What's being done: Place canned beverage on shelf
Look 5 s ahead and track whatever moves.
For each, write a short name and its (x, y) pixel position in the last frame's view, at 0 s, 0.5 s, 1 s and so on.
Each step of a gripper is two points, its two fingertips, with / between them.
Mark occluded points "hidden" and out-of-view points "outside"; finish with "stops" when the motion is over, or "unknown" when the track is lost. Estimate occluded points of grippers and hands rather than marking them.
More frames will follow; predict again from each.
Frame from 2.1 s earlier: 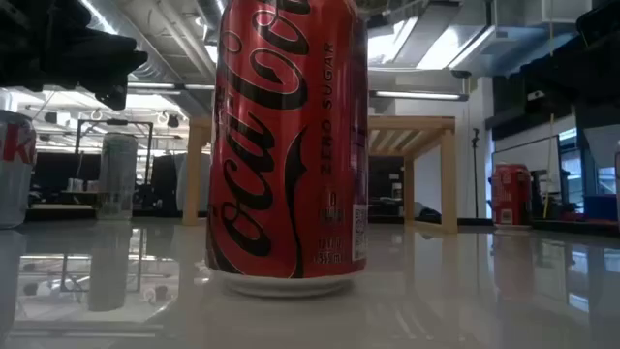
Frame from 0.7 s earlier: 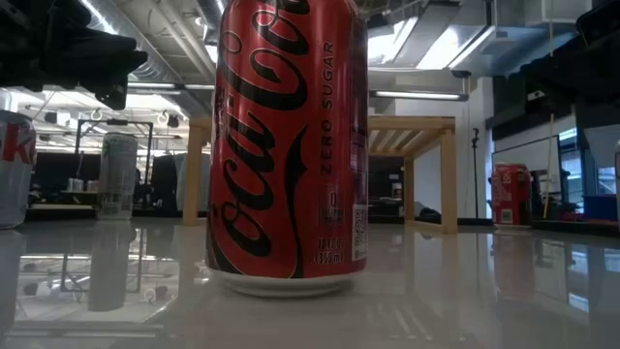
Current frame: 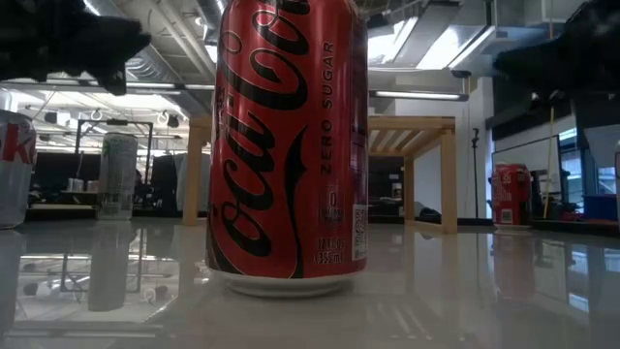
robot's left gripper: (149, 35)/(141, 25) (142, 1)/outside (139, 36)/(139, 25) (138, 39)/(139, 29) (139, 41)/(141, 31) (139, 41)/(141, 31) (140, 41)/(141, 31) (141, 35)/(142, 24) stops
robot's right gripper: (493, 64)/(491, 68) (504, 66)/(505, 69) (539, 41)/(542, 43) (509, 26)/(512, 28) (484, 26)/(487, 26) (474, 92)/(477, 92) (480, 114)/(487, 114) (492, 135)/(515, 126) (486, 150)/(509, 140) (495, 166)/(514, 151) (497, 180)/(515, 165)

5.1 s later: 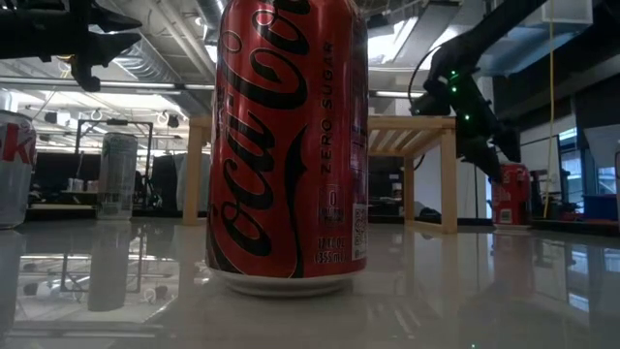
red soda can: (511, 197) (504, 195) (503, 195) (499, 171) (488, 142) (448, 94) (413, 59) (393, 75) (420, 76) (432, 84) (422, 93)
robot's left gripper: (141, 34)/(142, 24) (141, 34)/(142, 24) (141, 34)/(142, 24) (141, 34)/(142, 24) (141, 29)/(140, 18) (148, 10)/outside (173, 3)/outside outside (182, 3)/outside stops
robot's right gripper: (497, 183)/(516, 168) (489, 182)/(512, 175) (493, 176)/(516, 170) (492, 184)/(513, 180) (487, 119)/(508, 121) (447, 52)/(461, 62) (398, 46)/(416, 58) (390, 59)/(413, 70) (424, 58)/(447, 67) (429, 75)/(454, 82) (417, 83)/(441, 90)

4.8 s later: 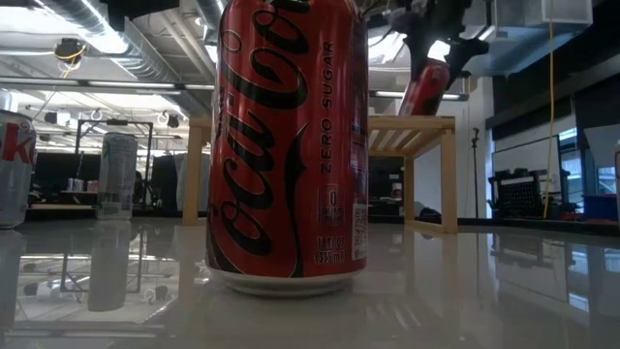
red soda can: (422, 93) (420, 94) (418, 94) (412, 95) (408, 96) (405, 96) (401, 95) (400, 95) stops
robot's left gripper: (182, 3)/outside (182, 4)/outside (182, 3)/outside (182, 3)/outside (182, 4)/outside (182, 3)/outside (184, 5)/outside (187, 2)/outside (187, 2)/outside outside outside
robot's right gripper: (418, 82)/(443, 89) (416, 83)/(440, 90) (412, 84)/(437, 92) (400, 82)/(428, 92) (394, 80)/(421, 91) (392, 81)/(419, 91) (385, 83)/(411, 94) (386, 78)/(412, 89) (382, 84)/(413, 96) (402, 53)/(424, 66) (424, 37)/(442, 44)

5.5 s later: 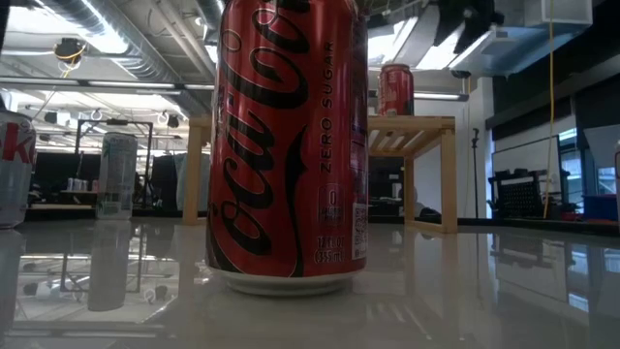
robot's left gripper: (360, 31)/(370, 13) (368, 51)/(378, 35) (385, 75)/(395, 60) (372, 88)/(383, 76) (365, 93)/(377, 83) (359, 97)/(372, 87) (367, 85)/(379, 73) (369, 87)/(382, 75) (362, 91)/(374, 79) (369, 79)/(381, 65) (368, 93)/(381, 81)
robot's right gripper: (436, 50)/(455, 56) (430, 97)/(450, 103) (403, 96)/(423, 105) (393, 94)/(409, 106) (397, 95)/(412, 106) (402, 93)/(417, 104) (416, 87)/(433, 94) (408, 89)/(422, 99) (415, 80)/(426, 95) (417, 89)/(433, 92) (404, 97)/(417, 104)

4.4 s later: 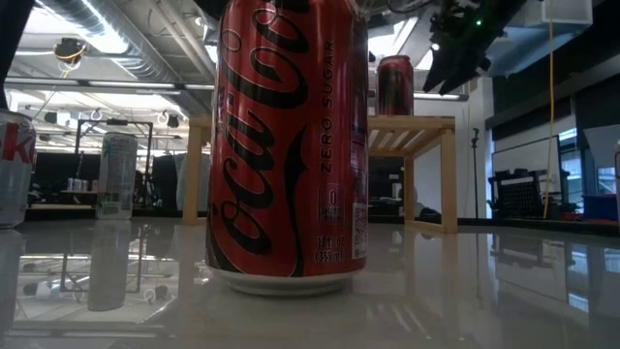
robot's left gripper: (364, 75)/(376, 61) (370, 93)/(383, 81) (371, 96)/(383, 83) (374, 95)/(386, 82) (374, 97)/(386, 84) (378, 91)/(389, 78) (377, 93)/(388, 80) (381, 95)/(392, 82) (380, 88)/(391, 75) (318, 34)/(326, 15) outside
robot's right gripper: (424, 91)/(440, 93) (402, 98)/(415, 103) (417, 90)/(429, 97) (416, 91)/(429, 96) (411, 95)/(424, 101) (413, 88)/(426, 96) (417, 91)/(430, 99) (418, 87)/(432, 94) (421, 86)/(435, 93) (468, 15)/(467, 47) outside

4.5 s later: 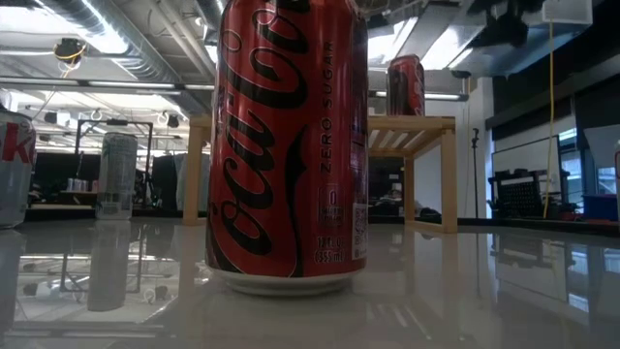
robot's left gripper: (318, 34)/(326, 15) outside outside outside outside outside outside outside outside outside (125, 136)/(54, 123)
robot's right gripper: (468, 15)/(467, 47) outside outside outside outside/(430, 2) outside/(424, 8) outside/(422, 10) stops

